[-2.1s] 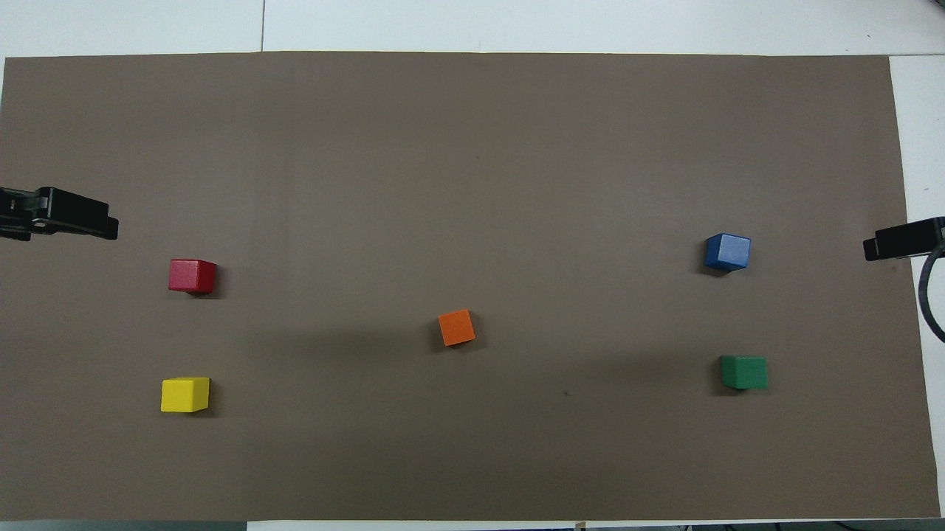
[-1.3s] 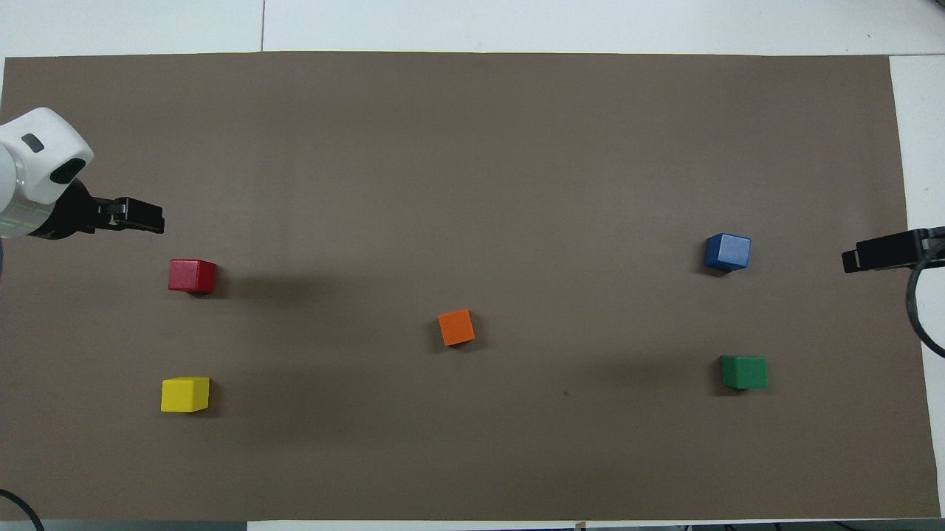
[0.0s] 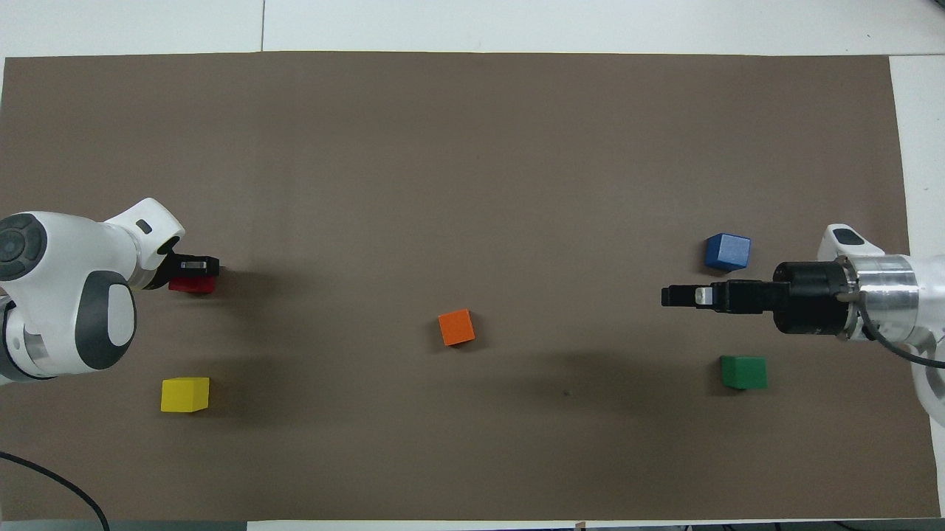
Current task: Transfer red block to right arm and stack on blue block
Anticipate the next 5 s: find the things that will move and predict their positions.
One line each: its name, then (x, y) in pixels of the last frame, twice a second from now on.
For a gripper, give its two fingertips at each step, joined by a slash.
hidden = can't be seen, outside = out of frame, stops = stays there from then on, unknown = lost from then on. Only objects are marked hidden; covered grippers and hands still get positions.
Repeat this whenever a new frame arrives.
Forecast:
red block: (192, 276) (203, 271) (284, 268) (388, 287) (436, 324) (455, 358) (458, 367) (453, 361) (449, 356) (447, 353) (454, 345)
robot's left gripper: (212, 267)/(175, 267) (205, 251)/(174, 260) (298, 246)/(273, 282) (394, 261)/(383, 308) (443, 308)/(437, 355) (464, 350)/(461, 399) (457, 342)/(456, 390) (450, 334)/(450, 382) (448, 333)/(448, 381) (445, 330)/(447, 378) (408, 289)/(411, 375)
robot's right gripper: (660, 297)/(667, 295) (564, 312)/(592, 313) (503, 343)/(554, 345) (462, 359)/(519, 357) (457, 354)/(515, 353) (427, 331)/(483, 329) (416, 334)/(465, 333) (417, 338)/(466, 335) (410, 349)/(455, 342) (414, 346)/(447, 337) (422, 337)/(455, 325)

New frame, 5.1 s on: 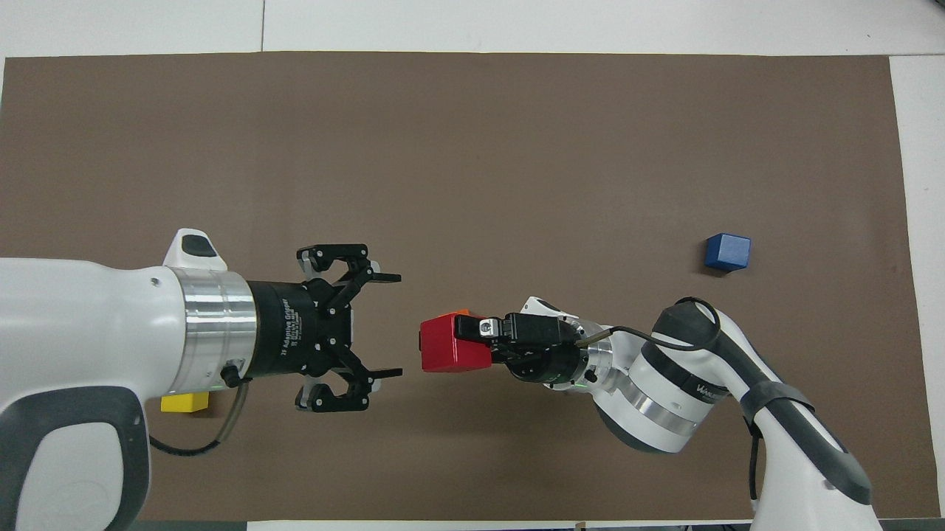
red block: (455, 344) (469, 324) (521, 287) (588, 283) (667, 277) (729, 266) (740, 257) (740, 246) stops
robot's left gripper: (396, 282)/(398, 368) (287, 237)/(271, 314) (175, 243)/(114, 298) (124, 260)/(39, 284) (151, 261)/(69, 276) (129, 243)/(46, 249) (137, 231)/(55, 236) (139, 231)/(56, 235) (144, 233)/(63, 237) stops
robot's right gripper: (422, 337)/(455, 325) (434, 316)/(460, 301) (497, 286)/(503, 267) (572, 278)/(553, 264) (674, 271)/(640, 265) (736, 261)/(700, 255) (749, 255)/(715, 249) (747, 242)/(715, 236) (754, 241)/(723, 235) (751, 241)/(720, 234) (756, 245)/(713, 233)

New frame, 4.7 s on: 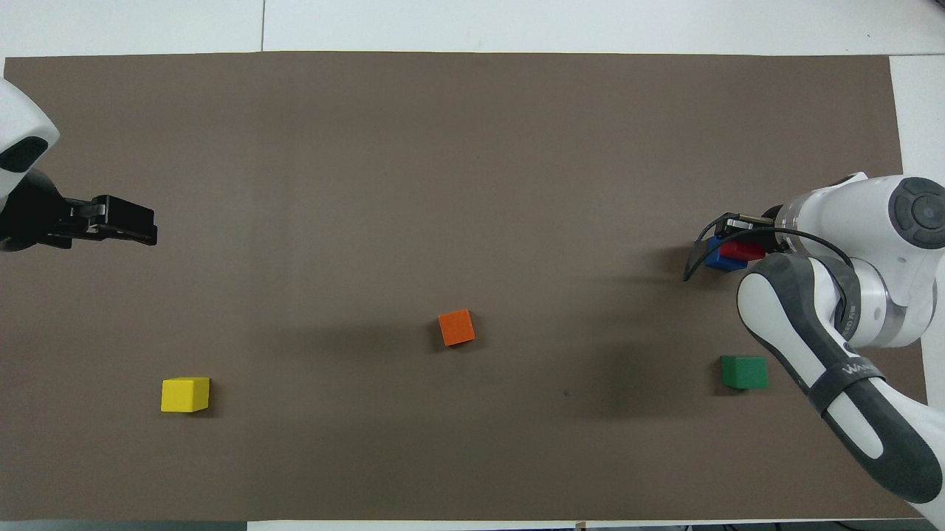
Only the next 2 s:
robot's right gripper: (751, 241)/(721, 233) (761, 247)/(710, 233) (804, 221)/(744, 211) (902, 226)/(824, 226) outside/(862, 254)

